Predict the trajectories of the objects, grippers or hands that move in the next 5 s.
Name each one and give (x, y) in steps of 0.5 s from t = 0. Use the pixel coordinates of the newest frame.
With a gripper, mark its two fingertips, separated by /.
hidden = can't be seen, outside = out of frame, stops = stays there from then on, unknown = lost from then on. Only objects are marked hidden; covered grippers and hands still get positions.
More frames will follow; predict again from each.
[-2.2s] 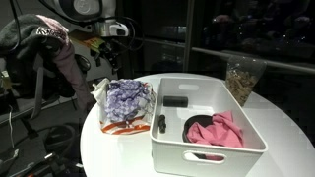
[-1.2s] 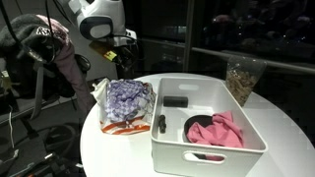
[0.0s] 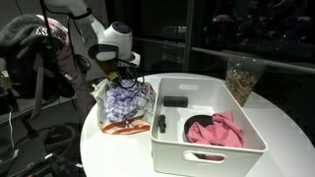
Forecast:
purple checkered cloth: (126, 101) (123, 102) (123, 102) (123, 102) (123, 102) (123, 102) (123, 102) (121, 101) stops
gripper: (125, 85)/(117, 74) (115, 85)/(108, 74) (120, 87)/(114, 76) (118, 78)/(112, 69) (117, 82)/(111, 72) (122, 87)/(115, 78) (124, 92)/(119, 85) (122, 89)/(121, 87) (123, 84)/(121, 83) (124, 67)/(123, 67) (119, 67)/(115, 64)

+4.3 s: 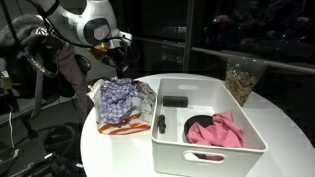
white and orange plastic bag: (122, 107) (122, 107) (122, 107) (122, 107) (122, 107) (122, 105) (122, 100) (122, 95) (122, 92) stops
purple checkered cloth: (120, 100) (120, 100) (120, 100) (120, 100) (119, 99) (117, 97) (116, 95) (115, 93) stops
gripper: (124, 73)/(123, 73) (121, 63)/(119, 61) (120, 78)/(114, 72) (124, 88)/(116, 79) (123, 91)/(117, 85) (120, 86)/(119, 85) (121, 78)/(120, 77) (125, 65)/(124, 63) (123, 50)/(122, 49) (121, 53)/(119, 52) (113, 66)/(104, 59)

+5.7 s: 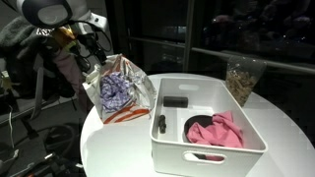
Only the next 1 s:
gripper: (104, 64)/(93, 55) (108, 59)/(100, 51) (110, 62)/(103, 53)

